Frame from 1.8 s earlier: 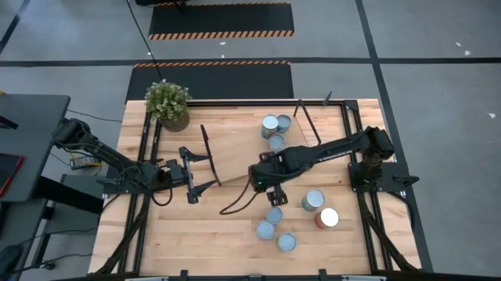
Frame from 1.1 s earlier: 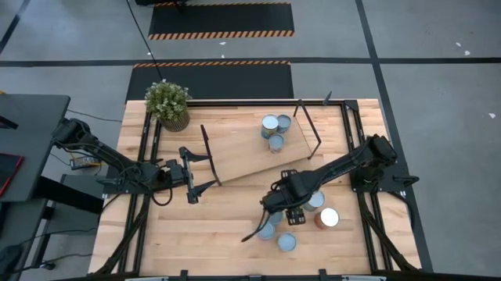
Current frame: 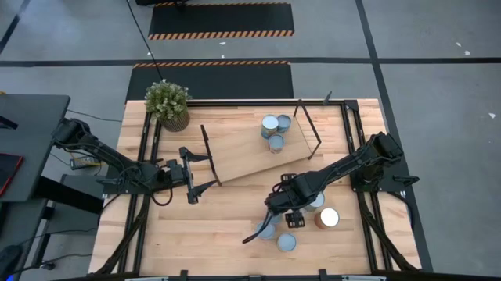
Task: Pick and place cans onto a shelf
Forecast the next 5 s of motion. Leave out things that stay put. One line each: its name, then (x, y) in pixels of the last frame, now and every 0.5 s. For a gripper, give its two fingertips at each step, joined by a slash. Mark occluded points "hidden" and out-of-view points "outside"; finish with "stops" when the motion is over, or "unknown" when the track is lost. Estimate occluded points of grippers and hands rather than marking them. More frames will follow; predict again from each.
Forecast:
robot's right gripper: (289, 214)/(286, 195) (285, 227)/(280, 207) (283, 249)/(278, 227) (304, 248)/(297, 227) (299, 255)/(293, 234) (287, 253)/(283, 233) (285, 253)/(281, 236) (279, 222)/(275, 204) (256, 174)/(253, 158) (253, 157)/(252, 142) (255, 157)/(253, 140)

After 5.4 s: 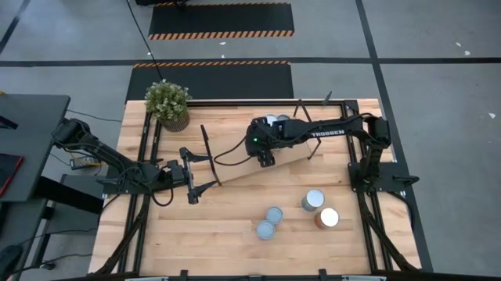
robot's right gripper: (255, 151)/(252, 134) (254, 152)/(251, 133) (251, 142)/(248, 124) (250, 139)/(247, 120) (249, 145)/(245, 126) (251, 190)/(246, 169) (263, 225)/(256, 203) (286, 218)/(284, 196) (287, 217)/(284, 196) (282, 224)/(279, 203) (276, 224)/(273, 205)

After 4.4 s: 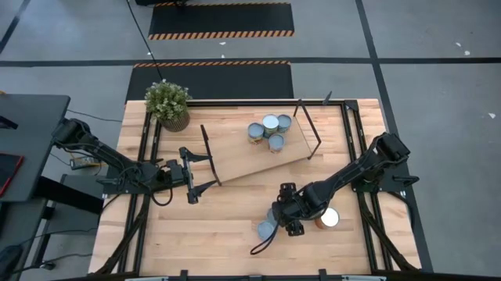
robot's right gripper: (284, 223)/(281, 202) (277, 226)/(273, 206) (276, 214)/(274, 199) (267, 180)/(265, 164) (259, 161)/(261, 146) (259, 158)/(262, 141) (254, 160)/(257, 143) (258, 159)/(258, 147) (256, 152)/(257, 147) (256, 155)/(256, 155) (263, 160)/(263, 160)

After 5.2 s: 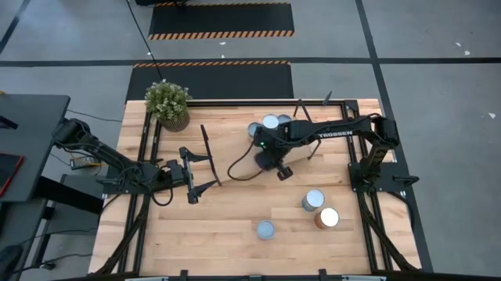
robot's right gripper: (264, 167)/(264, 167) (264, 166)/(264, 165) (265, 164)/(263, 161) (266, 163)/(264, 158) (270, 163)/(267, 156) (268, 161)/(266, 154) (262, 158)/(262, 158) (254, 157)/(255, 154) (249, 161)/(250, 154) (245, 167)/(246, 154) (246, 163)/(245, 150)

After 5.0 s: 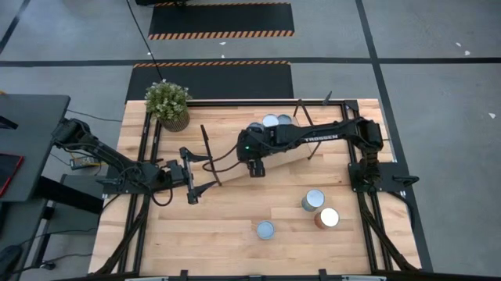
robot's right gripper: (246, 163)/(245, 150) (241, 165)/(242, 153) (241, 162)/(243, 154) (255, 163)/(255, 162) (266, 158)/(265, 156) (254, 161)/(253, 152) (251, 154)/(255, 146) (254, 156)/(256, 150) (257, 157)/(257, 157) (265, 157)/(264, 154) (264, 158)/(262, 152)

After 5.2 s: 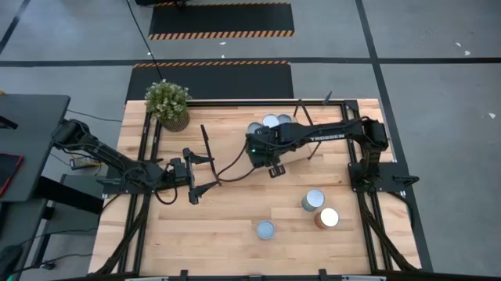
short can with pink label: (265, 229) (265, 229) (265, 229) (265, 229) (264, 228) (263, 227) (257, 214) (245, 183) (233, 153) (233, 144) (237, 140)
robot's right gripper: (264, 159)/(262, 153) (261, 198)/(256, 186) (269, 226)/(259, 208) (279, 227)/(270, 210) (273, 238)/(264, 221) (266, 240)/(257, 223) (256, 222)/(249, 206) (239, 167)/(237, 152) (232, 153)/(230, 138) (230, 143)/(229, 129) (235, 143)/(234, 126)

